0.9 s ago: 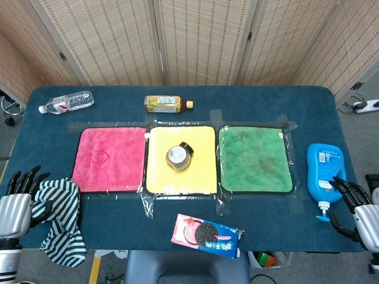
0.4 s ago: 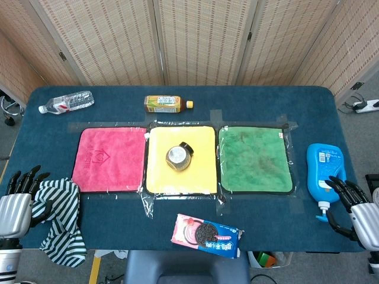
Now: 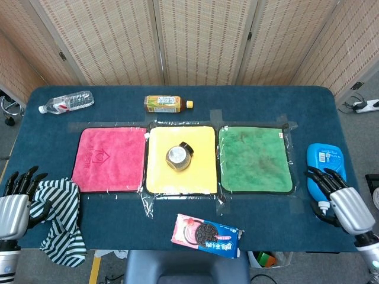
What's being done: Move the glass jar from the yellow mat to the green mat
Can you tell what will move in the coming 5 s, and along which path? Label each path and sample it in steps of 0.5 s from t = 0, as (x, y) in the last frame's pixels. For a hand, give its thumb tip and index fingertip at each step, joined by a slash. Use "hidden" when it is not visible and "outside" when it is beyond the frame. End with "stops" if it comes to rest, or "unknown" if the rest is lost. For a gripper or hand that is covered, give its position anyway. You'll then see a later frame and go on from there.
glass jar with black lid: (179, 157) (179, 157) (179, 157) (179, 157) (179, 156) (189, 154) (205, 151) (203, 155) (198, 157) (205, 155) (232, 157)
left hand: (49, 202)/(47, 174) (41, 204)/(38, 176) (34, 207)/(31, 178) (29, 208)/(24, 180) (26, 210)/(21, 182) (28, 209)/(23, 181) (33, 207)/(29, 179) (32, 208)/(29, 180) (29, 210)/(24, 182) (28, 211)/(23, 183) (30, 209)/(26, 182)
right hand: (313, 202)/(305, 173) (258, 182)/(239, 161) (206, 171)/(195, 159) (174, 165)/(165, 159) (172, 165)/(163, 160) (183, 163)/(176, 157) (203, 160)/(197, 153) (200, 163)/(193, 156) (189, 167)/(180, 160) (197, 165)/(189, 159) (221, 166)/(214, 159)

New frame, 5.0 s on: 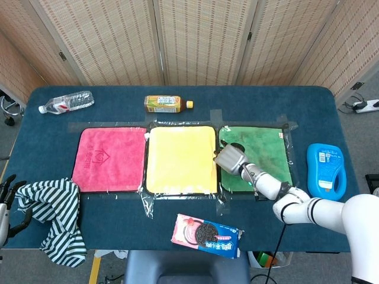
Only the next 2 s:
glass jar with black lid: (232, 157) (253, 159) stops
left hand: (30, 209)/(26, 182) (33, 208)/(30, 180) (36, 206)/(32, 178) (40, 201)/(38, 173) (49, 199)/(47, 172)
right hand: (221, 166)/(214, 159) (244, 167)/(235, 159) (250, 161)/(242, 147) (294, 164)/(283, 142) (328, 192)/(323, 165)

